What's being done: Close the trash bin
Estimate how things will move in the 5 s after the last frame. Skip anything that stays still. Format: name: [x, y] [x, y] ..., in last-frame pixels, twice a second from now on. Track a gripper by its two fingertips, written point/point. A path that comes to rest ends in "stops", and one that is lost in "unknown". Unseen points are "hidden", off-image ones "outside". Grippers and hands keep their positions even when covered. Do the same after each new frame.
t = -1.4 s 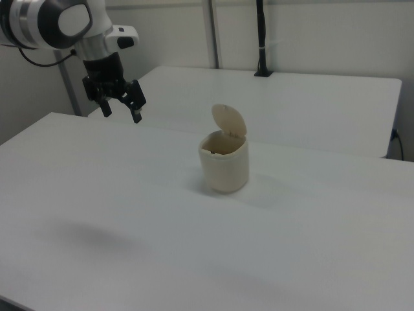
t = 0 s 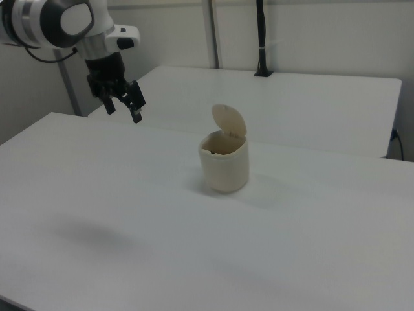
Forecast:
beige trash bin lid: [229, 121] [229, 121] [229, 121] [229, 121] [229, 121] [229, 121] [230, 121] [229, 122] [226, 129] [223, 139] [221, 143]
gripper: [138, 121]/[114, 114] [165, 105]/[153, 92] [203, 82]/[202, 78] [226, 84]/[226, 84] [227, 92]/[227, 92] [230, 98]/[230, 98] [231, 102]/[231, 102] [229, 104]/[229, 104] [226, 117]/[226, 117] [221, 137]/[221, 136] [216, 146]/[216, 145]

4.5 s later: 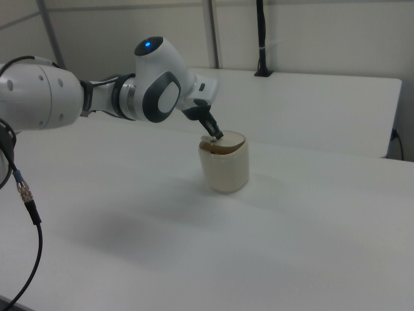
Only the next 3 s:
gripper: [221, 136]/[221, 136] [216, 145]/[216, 145] [216, 146]/[216, 146] [197, 122]/[197, 122] [139, 113]/[132, 104] [131, 119]/[109, 112] [141, 123]/[116, 117]

